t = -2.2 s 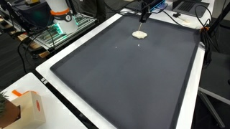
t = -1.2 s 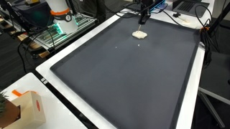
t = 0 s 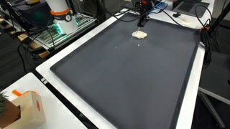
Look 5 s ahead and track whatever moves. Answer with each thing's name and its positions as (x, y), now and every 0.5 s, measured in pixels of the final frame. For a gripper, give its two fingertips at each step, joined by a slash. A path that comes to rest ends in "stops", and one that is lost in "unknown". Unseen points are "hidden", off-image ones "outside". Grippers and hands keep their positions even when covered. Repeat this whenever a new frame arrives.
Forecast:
thin wooden stick: (138, 30) (138, 30) (138, 29) (139, 24) (142, 19) (144, 15) (145, 14) (145, 12) (146, 14) (147, 20) (147, 27)
gripper: (141, 27)/(140, 26) (141, 27)/(140, 26) (140, 26)/(140, 25) (142, 19)/(142, 18) (145, 12)/(145, 11) (147, 8)/(146, 8) (148, 6)/(147, 5) (148, 5)/(148, 4) (149, 7)/(148, 7) (149, 13)/(149, 13) (149, 21)/(149, 21)

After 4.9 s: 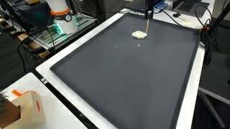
thin wooden stick: (147, 26) (145, 32) (144, 34) (143, 35) (143, 36) (143, 37) (145, 36) (148, 33) (151, 28) (151, 22) (151, 16)
gripper: (149, 19)/(149, 19) (147, 25)/(147, 25) (145, 27)/(145, 28) (145, 29)/(145, 29) (145, 30)/(145, 31) (146, 30)/(145, 31) (147, 30)/(146, 30) (149, 27)/(149, 27) (153, 20)/(152, 21) (154, 13)/(153, 14) (153, 8)/(152, 8)

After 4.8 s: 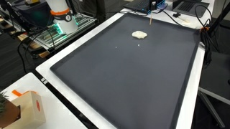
thin wooden stick: (151, 18) (150, 14) (149, 14) (148, 15) (147, 16) (145, 17) (143, 18) (142, 18) (141, 19) (139, 21) (138, 22)
gripper: (153, 10)/(153, 10) (153, 6)/(152, 6) (152, 4)/(151, 4) (152, 5)/(151, 4) (149, 10)/(148, 9) (145, 14)/(145, 12) (144, 15)/(143, 14) (143, 16)/(143, 14) (142, 18)/(142, 16) (141, 21)/(141, 19) (142, 22)/(142, 21)

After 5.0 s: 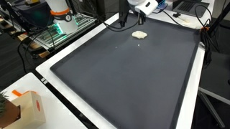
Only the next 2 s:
gripper: (142, 22)/(142, 21) (142, 22)/(142, 21) (142, 21)/(142, 20) (142, 19)/(142, 17) (143, 14)/(143, 12)

